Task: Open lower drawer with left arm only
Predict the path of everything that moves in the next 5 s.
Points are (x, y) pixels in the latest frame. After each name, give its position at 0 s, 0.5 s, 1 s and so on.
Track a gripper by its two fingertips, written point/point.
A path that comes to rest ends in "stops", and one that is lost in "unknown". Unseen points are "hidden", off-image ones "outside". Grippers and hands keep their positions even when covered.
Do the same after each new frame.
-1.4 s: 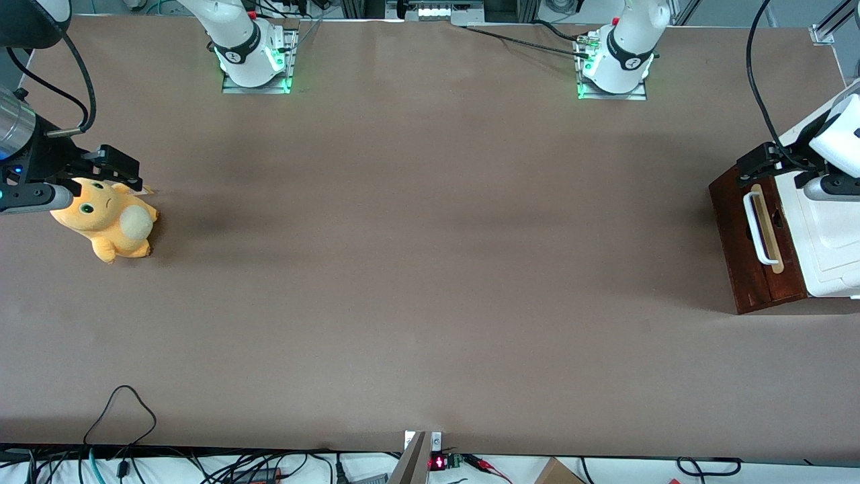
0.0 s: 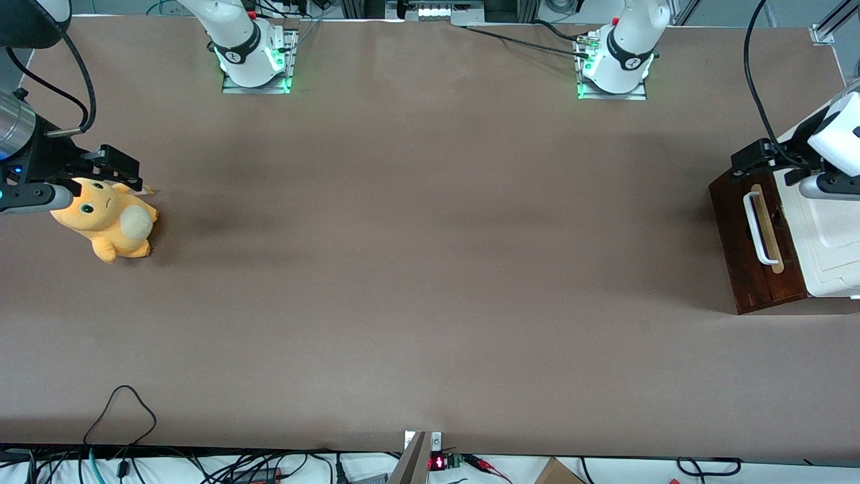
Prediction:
gripper: (731, 179)/(784, 181) (731, 180)/(782, 181) (731, 202)/(791, 192) (721, 217)/(765, 201) (734, 232)/(769, 220) (743, 232)/(771, 222) (752, 227)/(771, 218) (760, 228)/(774, 221) (764, 230)/(772, 226) stops

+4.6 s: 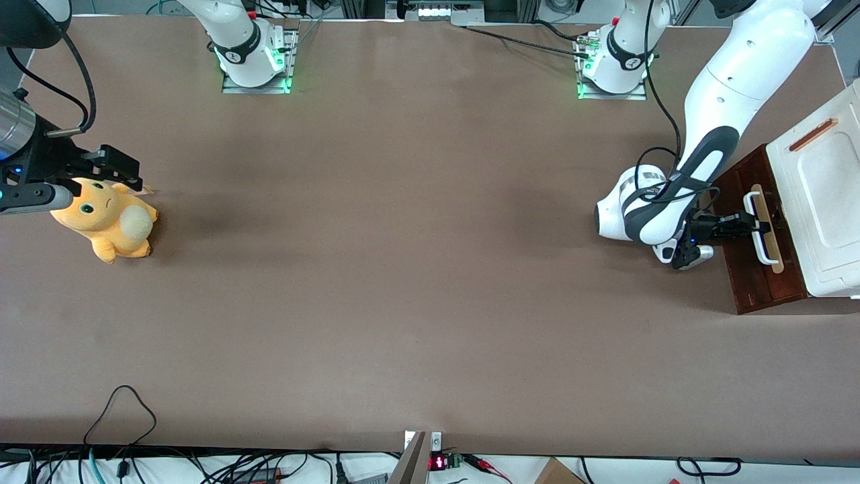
wooden drawer with white handle: (800, 226) (794, 226) (775, 228) (765, 229) (760, 229) stops
gripper: (767, 230)/(772, 227) (762, 231)/(767, 228) (736, 234)/(741, 232) (731, 235)/(735, 233) (724, 236)/(729, 233) (712, 242)/(720, 238) (695, 245)/(717, 235) (671, 237)/(711, 224) (681, 214)/(737, 203) (728, 204)/(780, 201) (719, 179)/(772, 177)

